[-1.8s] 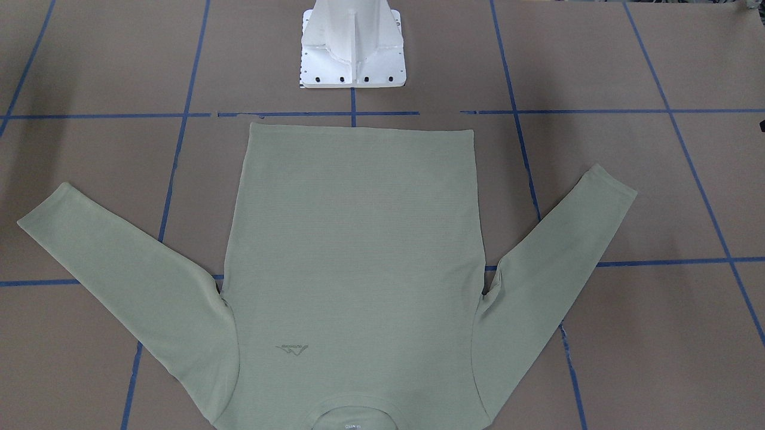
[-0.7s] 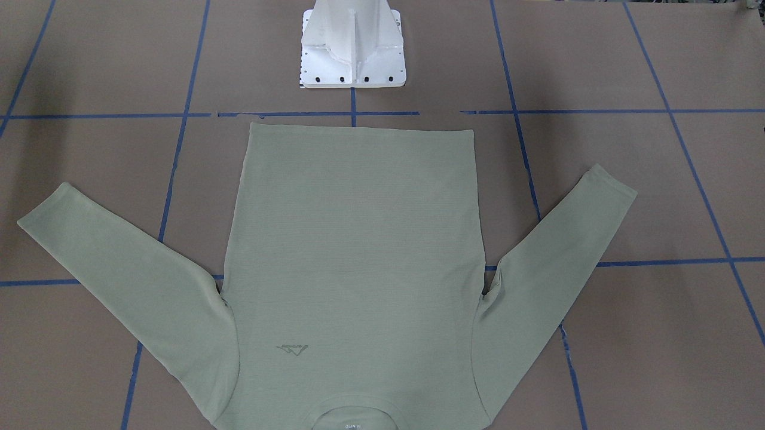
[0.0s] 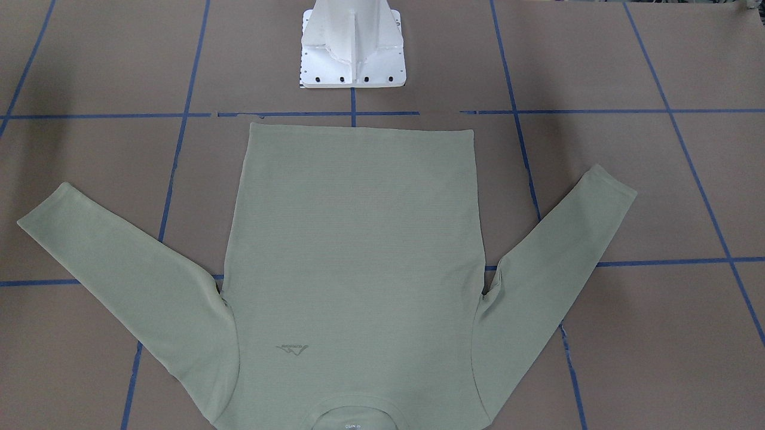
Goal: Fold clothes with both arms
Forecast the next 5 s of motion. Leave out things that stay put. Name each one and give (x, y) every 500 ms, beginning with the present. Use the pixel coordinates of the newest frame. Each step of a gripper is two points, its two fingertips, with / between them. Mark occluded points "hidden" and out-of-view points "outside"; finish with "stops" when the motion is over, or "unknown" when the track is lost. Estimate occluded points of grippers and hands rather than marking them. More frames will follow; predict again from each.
robot's right gripper: outside outside outside (22, 220)/outside (38, 219)/(8, 222) (40, 220)/(11, 222) (41, 221)/(14, 223) (31, 224)/(30, 224) (30, 224)/(29, 224) (42, 221)/(17, 224) (41, 221)/(16, 223)

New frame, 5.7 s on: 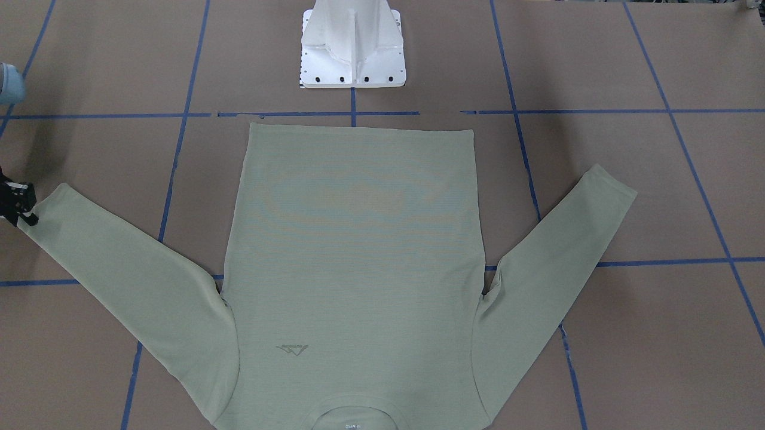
green long-sleeved shirt: (350, 288) (350, 288) (351, 288) (357, 288) (369, 287) (381, 287) stops
robot's left gripper: outside outside outside outside outside outside outside outside outside outside/(733, 149) (685, 168)/(641, 149)
robot's right gripper: (37, 223)/(20, 224) (32, 223)/(31, 223) (40, 202)/(39, 202) (120, 208)/(119, 208) (261, 254)/(259, 254) (413, 276)/(411, 275) (452, 265)/(446, 263) (484, 266)/(449, 259) (474, 268)/(415, 253) (292, 256)/(231, 255) (83, 210)/(18, 221)

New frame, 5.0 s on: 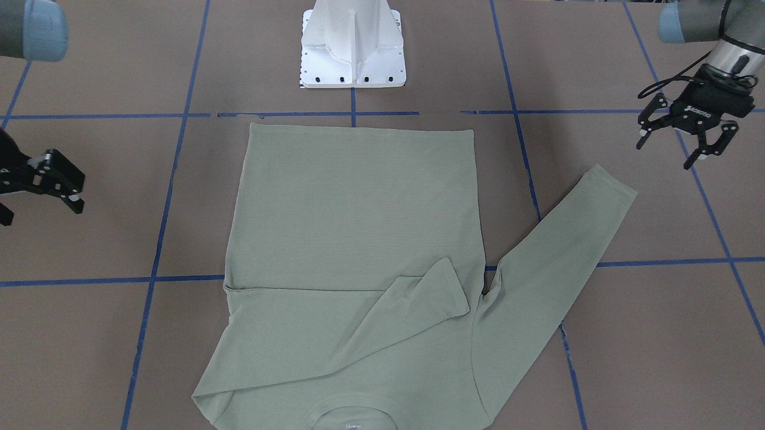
green long-sleeved shirt: (381, 287) (381, 287) (381, 287) (381, 287) (381, 287) (380, 287) (379, 288) (371, 287) (363, 287) (356, 286) (353, 285)
robot's left gripper: (685, 168)/(641, 149) (630, 173)/(591, 155) (617, 177)/(582, 161) (608, 178)/(584, 167) (603, 177)/(588, 170) (595, 174)/(595, 174) (593, 183)/(593, 183) (562, 237)/(561, 236) (459, 304)/(458, 304) (321, 315)/(321, 314) (254, 255)/(253, 255)
robot's right gripper: (83, 210)/(18, 221) (28, 177)/outside stops

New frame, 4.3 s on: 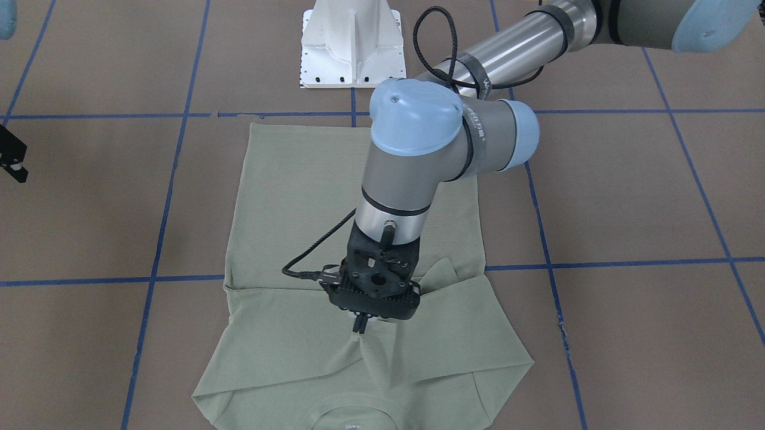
robot's left gripper: (368, 326)/(367, 326) (266, 274)/(265, 274) (252, 244)/(251, 243) (272, 251)/(245, 234) (356, 263)/(309, 240) (482, 249)/(434, 224) (533, 241)/(487, 213) (541, 240)/(496, 212) stops
robot's right gripper: (24, 179)/outside (23, 178)/outside (23, 178)/outside (31, 180)/outside (114, 199)/(52, 213) (231, 238)/(174, 245) (316, 283)/(269, 287) (330, 286)/(295, 289) (321, 288)/(294, 291) (316, 288)/(296, 291) (314, 287)/(297, 290)

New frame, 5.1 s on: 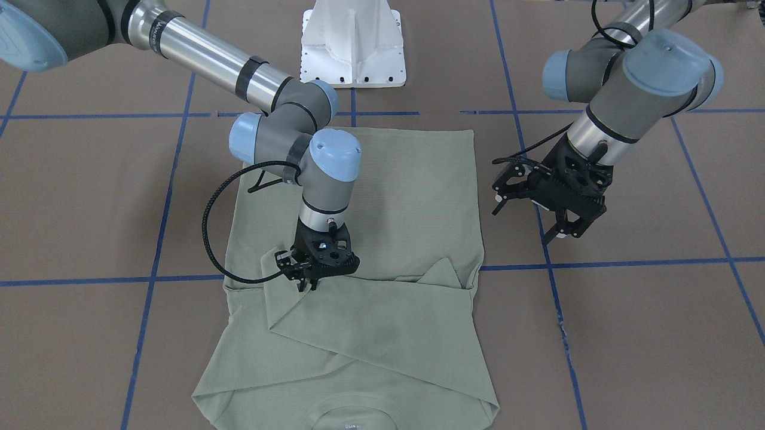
robot's left gripper: (541, 241)/(496, 213) (539, 240)/(494, 213) (537, 239)/(492, 212) (535, 237)/(490, 210) (533, 236)/(487, 209) (528, 218)/(482, 196) (506, 154)/(466, 140) (476, 133)/(454, 130) stops
robot's right gripper: (313, 287)/(298, 289) (303, 288)/(302, 288) (255, 300)/(254, 301) (222, 314)/(221, 314) (238, 310)/(218, 314) (268, 251)/(220, 258) (264, 168)/(223, 169) (272, 133)/(238, 130) stops

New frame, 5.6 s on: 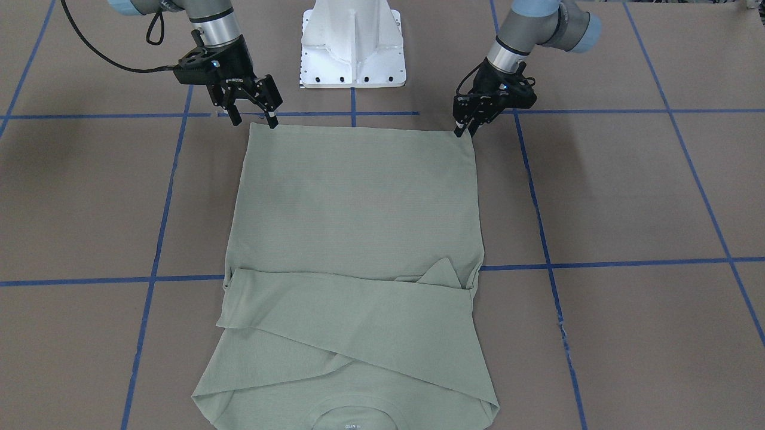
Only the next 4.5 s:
green long-sleeved shirt: (353, 285) (352, 285) (352, 285) (351, 285) (351, 285) (351, 285) (351, 285) (351, 268) (350, 217) (348, 165)
robot's left gripper: (468, 136)/(456, 136) (464, 136)/(459, 136) (461, 134)/(460, 134) (449, 117)/(448, 117) (442, 113)/(442, 113) (441, 112)/(440, 112) (441, 113)/(441, 112) (441, 112)/(440, 112) (450, 69)/(449, 68) outside
robot's right gripper: (274, 128)/(240, 126) (274, 128)/(240, 125) (270, 130)/(238, 126) (257, 130)/(232, 124) (258, 131)/(233, 124) (264, 129)/(241, 124) (266, 130)/(248, 126) (258, 130)/(257, 129) (240, 73)/(239, 73) (222, 15)/(221, 14)

